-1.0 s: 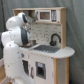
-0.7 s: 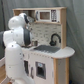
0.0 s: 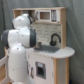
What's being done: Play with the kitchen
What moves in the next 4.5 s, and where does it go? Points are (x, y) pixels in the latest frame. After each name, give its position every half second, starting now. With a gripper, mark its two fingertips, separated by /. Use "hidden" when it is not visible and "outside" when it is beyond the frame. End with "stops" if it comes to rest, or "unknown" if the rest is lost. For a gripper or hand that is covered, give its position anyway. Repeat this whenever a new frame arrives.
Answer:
small metal pot: (37, 45) (40, 45) (42, 45) (44, 46) (46, 46) (46, 47) (47, 48) (46, 49) (46, 50) (46, 50)
gripper: (33, 45)/(33, 45) (35, 46)/(35, 46) (38, 47)/(38, 47) (41, 47)/(41, 47) (42, 48)/(42, 48) (43, 49)/(43, 49) (42, 50)/(42, 50) (45, 48)/(40, 52) (41, 45)/(36, 49) (38, 43)/(33, 47)

